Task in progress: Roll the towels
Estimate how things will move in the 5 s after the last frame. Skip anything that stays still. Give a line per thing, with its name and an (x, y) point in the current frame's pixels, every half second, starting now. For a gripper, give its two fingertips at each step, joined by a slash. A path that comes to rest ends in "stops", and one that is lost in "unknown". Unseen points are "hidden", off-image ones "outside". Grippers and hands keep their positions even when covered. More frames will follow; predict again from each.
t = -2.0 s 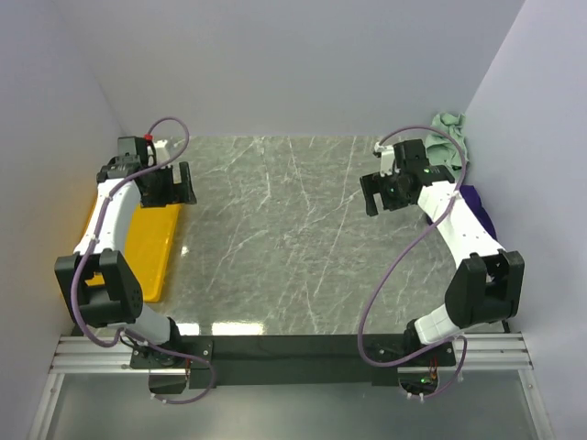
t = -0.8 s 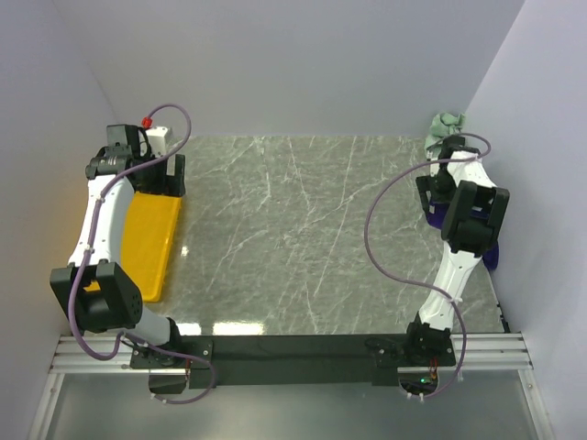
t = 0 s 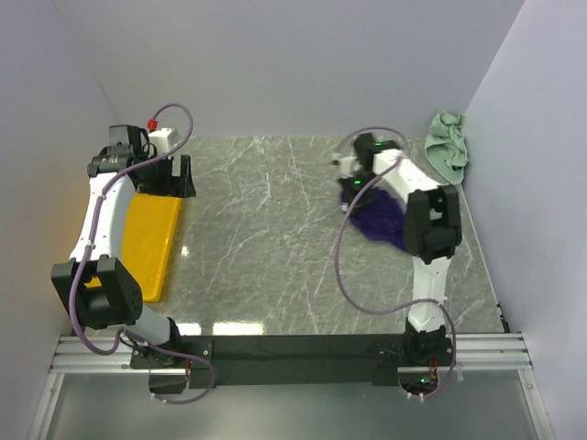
purple towel: (379, 216) (332, 223) (331, 223) (331, 223) (328, 224) (322, 225) (323, 220) (320, 221) (315, 222) (311, 218) (318, 193)
robot's left gripper: (167, 190)/(195, 193) (188, 205)/(209, 203) (260, 236)/(265, 235) (287, 243)/(299, 240) (294, 239)/(295, 238) (262, 241)/(262, 241) (255, 245)/(255, 245) (246, 241)/(246, 241) (245, 239)/(245, 239) (235, 225)/(235, 225) (208, 168)/(208, 168)
robot's right gripper: (351, 217)/(351, 217) (308, 207)/(324, 200) (332, 230)/(345, 223) (330, 225)/(341, 221) (335, 223)/(335, 223) (367, 201)/(367, 201) (365, 171)/(368, 170) (372, 219)/(382, 216) (346, 234)/(359, 226) (358, 232)/(358, 232) (424, 163)/(424, 163)

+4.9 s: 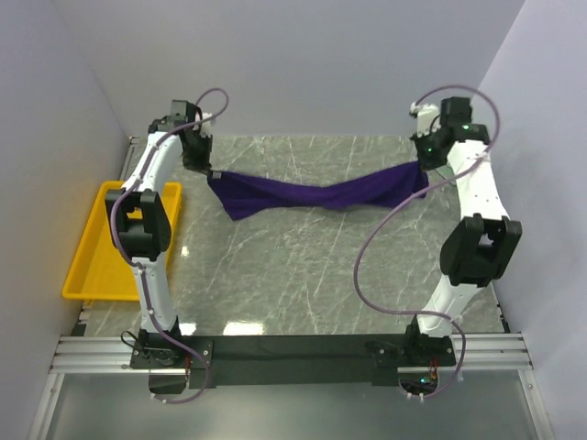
purple towel: (316, 192) (326, 203) (317, 205) (313, 204) (313, 204) (312, 203) (310, 205) (305, 221) (301, 238) (298, 248) (301, 234)
robot's left gripper: (210, 174)/(210, 174) (202, 177)/(202, 177) (204, 165)/(204, 165) (210, 176)/(210, 176) (211, 180)/(211, 180) (212, 183)/(212, 183) (207, 173)/(207, 173) (171, 134)/(171, 134) (162, 174)/(162, 174) (194, 194)/(194, 194) (206, 184)/(207, 184)
robot's right gripper: (419, 169)/(419, 169) (429, 195)/(429, 195) (405, 205)/(405, 205) (404, 201)/(418, 197) (385, 230)/(391, 226) (383, 242)/(391, 237) (405, 195)/(405, 195) (453, 162)/(453, 162) (456, 199)/(456, 199) (415, 213)/(415, 213) (404, 194)/(410, 192)

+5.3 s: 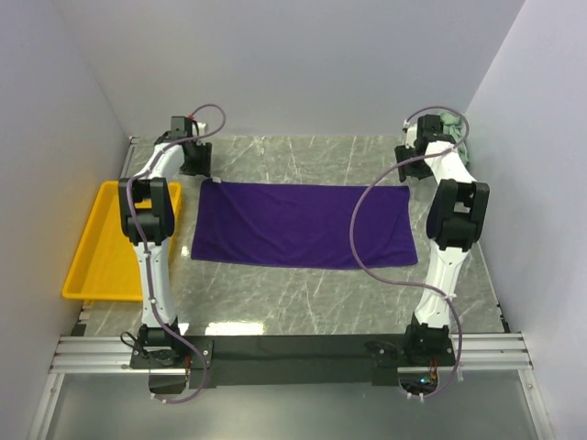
robot's left gripper: (196, 175)/(210, 175) (192, 199)/(199, 200) (196, 251)/(202, 253) (186, 257)/(191, 259) (187, 258)/(193, 260) (189, 179)/(202, 184) (199, 179)/(208, 181) (200, 179)/(210, 181) (202, 181)/(210, 183) stops
robot's right gripper: (402, 181)/(418, 179) (412, 222)/(415, 221) (404, 266)/(406, 265) (417, 266)/(419, 265) (424, 271)/(427, 269) (415, 201)/(430, 195) (404, 196)/(413, 193) (404, 194)/(413, 191) (408, 191)/(408, 191) stops

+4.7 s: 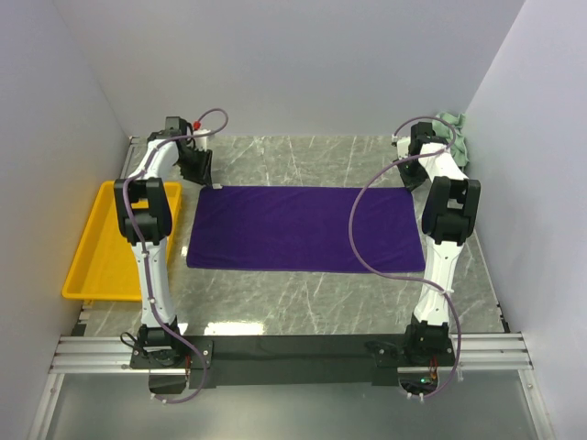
purple towel: (305, 229) (305, 228) (306, 227) (307, 226) (308, 231) (309, 240) (309, 240) (310, 242) stops
robot's left gripper: (204, 184)/(212, 185) (204, 186)/(211, 188) (206, 185)/(206, 185) (202, 183)/(202, 183) (191, 196)/(191, 196) (188, 222)/(188, 222) (198, 224)/(198, 224) (195, 239)/(195, 239) (194, 243)/(194, 243) (194, 249)/(194, 249) (191, 242)/(191, 242)
robot's right gripper: (409, 191)/(409, 191) (409, 189)/(409, 189) (410, 187)/(410, 187) (412, 183)/(412, 183) (422, 201)/(422, 201) (426, 226)/(426, 226) (426, 230)/(426, 230) (428, 246)/(428, 246) (430, 243)/(430, 243) (429, 257)/(429, 257) (433, 244)/(433, 244)

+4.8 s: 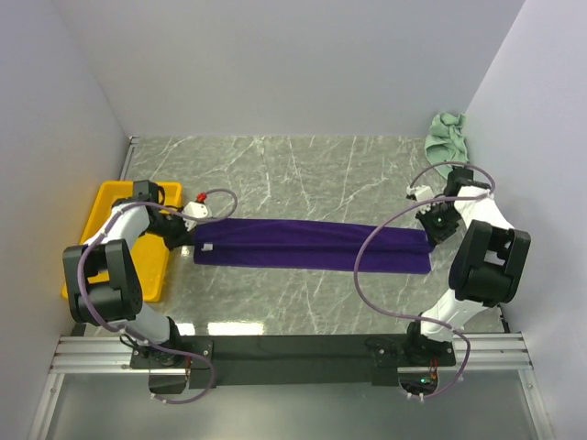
purple towel: (311, 246) (310, 248) (310, 248) (310, 248) (310, 248) (310, 248) (310, 248) (313, 223) (316, 207) (316, 251) (315, 256)
robot's left gripper: (192, 243)/(192, 243) (192, 255)/(192, 255) (183, 228)/(188, 241) (189, 205)/(198, 212) (192, 210)/(201, 218) (196, 217)/(204, 223) (202, 224)/(202, 224) (189, 179)/(189, 179) (177, 178)/(177, 178) (177, 230)/(177, 230) (196, 230)/(196, 230)
robot's right gripper: (432, 245)/(432, 245) (431, 259)/(431, 259) (434, 236)/(450, 225) (420, 223)/(431, 218) (417, 240)/(425, 236) (422, 239)/(422, 239) (422, 238)/(422, 238) (444, 192)/(444, 192) (457, 205)/(457, 205) (458, 253)/(458, 253) (435, 247)/(435, 247)

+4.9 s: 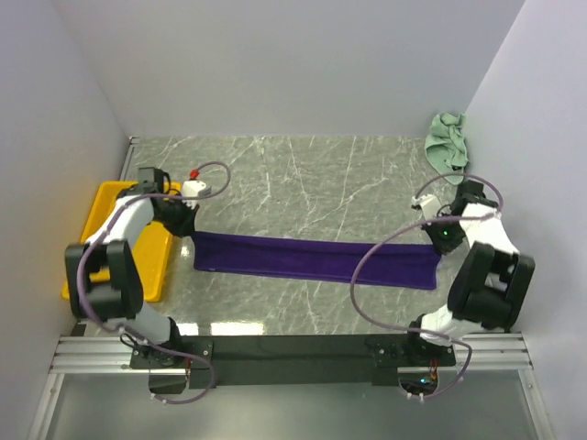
purple towel: (316, 260) (310, 231) (307, 225) (306, 225) (306, 225) (306, 225) (306, 225) (317, 225) (332, 225) (330, 225) (318, 225)
robot's left gripper: (194, 233)/(194, 233) (201, 207)/(201, 207) (192, 195)/(200, 199) (194, 183)/(212, 191) (200, 176)/(218, 184) (200, 174)/(218, 182) (200, 177)/(218, 185) (200, 178)/(218, 186) (200, 178)/(219, 185) (199, 178)/(222, 185) (199, 175)/(222, 181)
robot's right gripper: (437, 252)/(437, 252) (432, 221)/(432, 220) (436, 200)/(445, 197) (423, 220)/(436, 220) (412, 232)/(423, 233) (412, 234)/(420, 235) (418, 234)/(426, 235) (419, 237)/(419, 237) (456, 223)/(456, 223) (387, 221)/(387, 221) (355, 226)/(355, 226)

